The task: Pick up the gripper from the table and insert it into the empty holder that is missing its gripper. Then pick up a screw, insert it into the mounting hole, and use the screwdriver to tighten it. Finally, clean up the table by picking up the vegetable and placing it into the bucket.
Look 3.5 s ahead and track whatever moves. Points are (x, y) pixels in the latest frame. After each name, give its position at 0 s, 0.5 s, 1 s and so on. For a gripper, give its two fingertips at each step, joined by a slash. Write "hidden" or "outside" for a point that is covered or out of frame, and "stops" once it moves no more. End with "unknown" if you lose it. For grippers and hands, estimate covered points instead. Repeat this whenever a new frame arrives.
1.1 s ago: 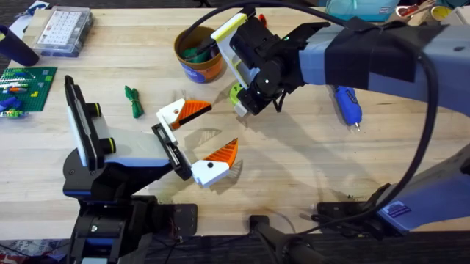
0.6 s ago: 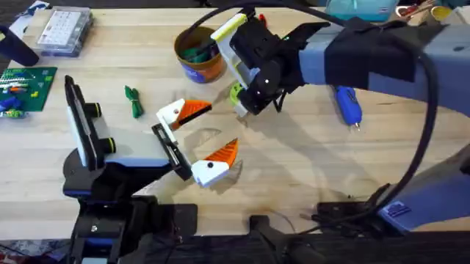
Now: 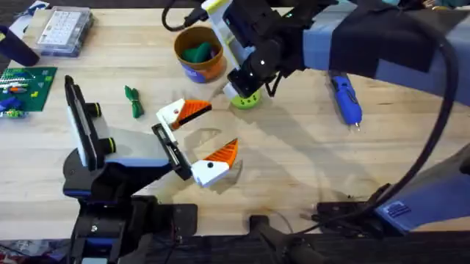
robot's right gripper: (237, 90)/(247, 81) (239, 82)/(249, 75) (239, 88)/(249, 81) (238, 87)/(247, 80) (237, 88)/(247, 81) (242, 83)/(242, 83) (242, 83)/(242, 83) (246, 80)/(246, 80)

